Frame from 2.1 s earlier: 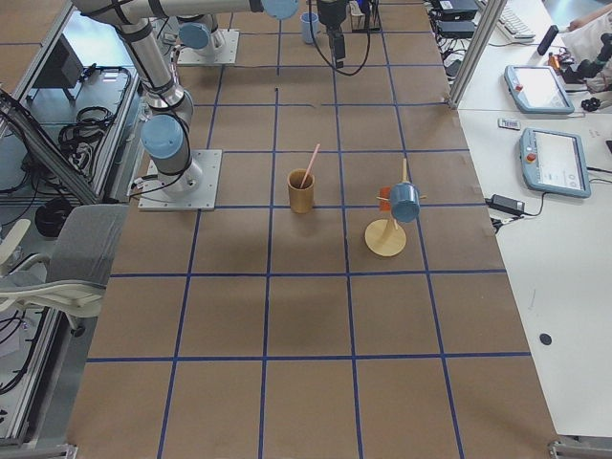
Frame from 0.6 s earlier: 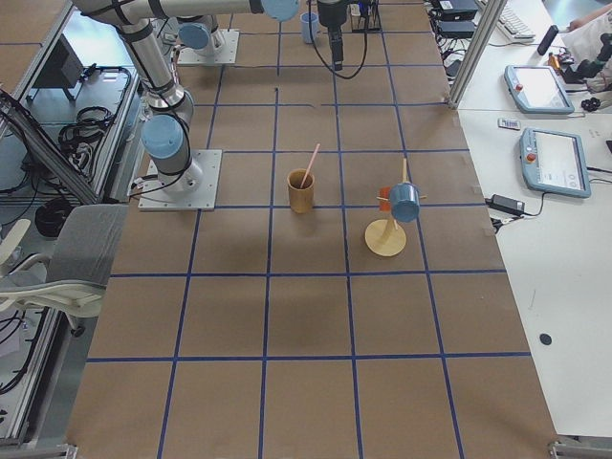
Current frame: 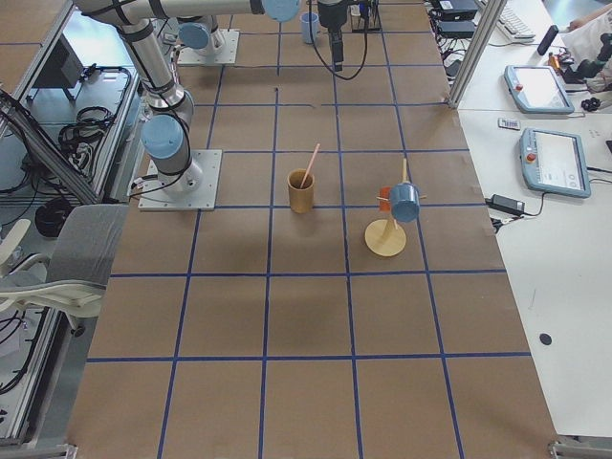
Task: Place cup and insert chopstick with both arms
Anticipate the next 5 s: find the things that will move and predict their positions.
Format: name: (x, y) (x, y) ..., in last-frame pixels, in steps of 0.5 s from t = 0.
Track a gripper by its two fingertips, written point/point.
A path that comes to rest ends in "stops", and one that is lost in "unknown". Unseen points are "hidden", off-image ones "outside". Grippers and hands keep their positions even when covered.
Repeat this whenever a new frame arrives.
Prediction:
light blue cup: (310, 28) (310, 28) (310, 28) (310, 28) (310, 28) (310, 27) (311, 27) (312, 26) (322, 35) (338, 54) (353, 73)
robot's left gripper: outside outside outside outside (310, 1)/(308, 13) (307, 14)/(303, 26) (305, 21)/(302, 29) (305, 22)/(305, 23) (315, 27)/(315, 27) (326, 45)/(327, 45) (351, 70)/(351, 70)

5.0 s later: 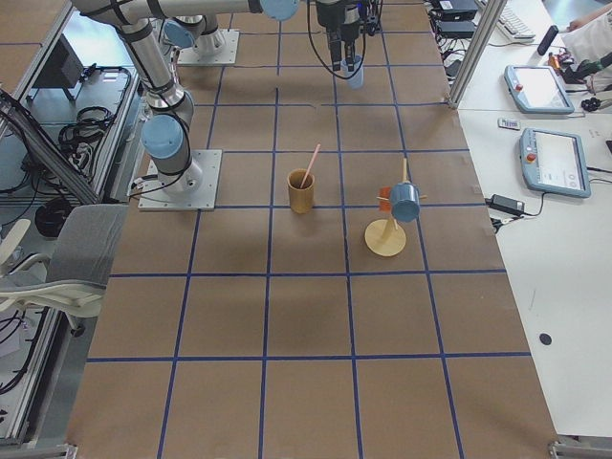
light blue cup: (353, 73) (355, 81) (357, 90) stops
robot's left gripper: (350, 68)/(350, 69) (351, 87)/(351, 88) (361, 67)/(359, 79) (345, 21)/(344, 34) outside/(315, 5) outside outside stops
robot's right gripper: (334, 51)/(337, 70) (334, 52)/(337, 70) (334, 51)/(337, 70) (333, 50)/(336, 68) (335, 50)/(339, 68) (331, 59)/(337, 77) (324, 87)/(340, 103) (320, 126)/(340, 141) (309, 138)/(331, 154) (309, 143)/(328, 155) (314, 149)/(323, 154)

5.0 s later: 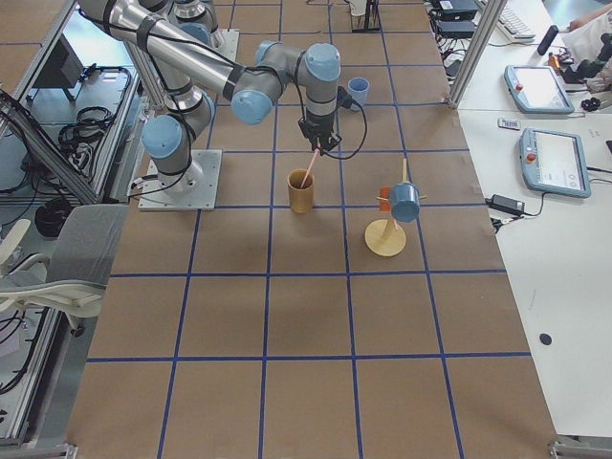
pink chopstick: (307, 174) (312, 153) (316, 132) (321, 111) (344, 83) (366, 55) (368, 55) (366, 61) (363, 71) (369, 79) (370, 82)
robot's right gripper: (314, 149)/(323, 154) (320, 151)/(322, 152) (327, 137)/(329, 138) (336, 82)/(338, 84) (354, 42)/(356, 43) (375, 28)/(377, 30) (378, 24)/(380, 25) (374, 35)/(375, 37) (371, 43)/(373, 45) (366, 50)/(369, 54) (366, 39)/(375, 51)

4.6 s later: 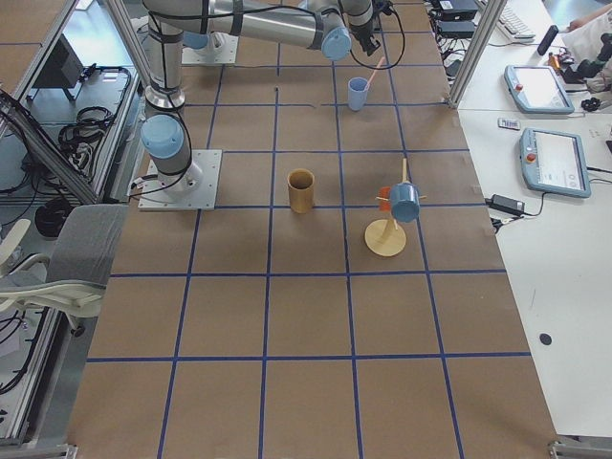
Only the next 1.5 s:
robot's right gripper: (365, 51)/(369, 55) (365, 36)/(376, 50) (357, 50)/(368, 69) (332, 67)/(341, 86)

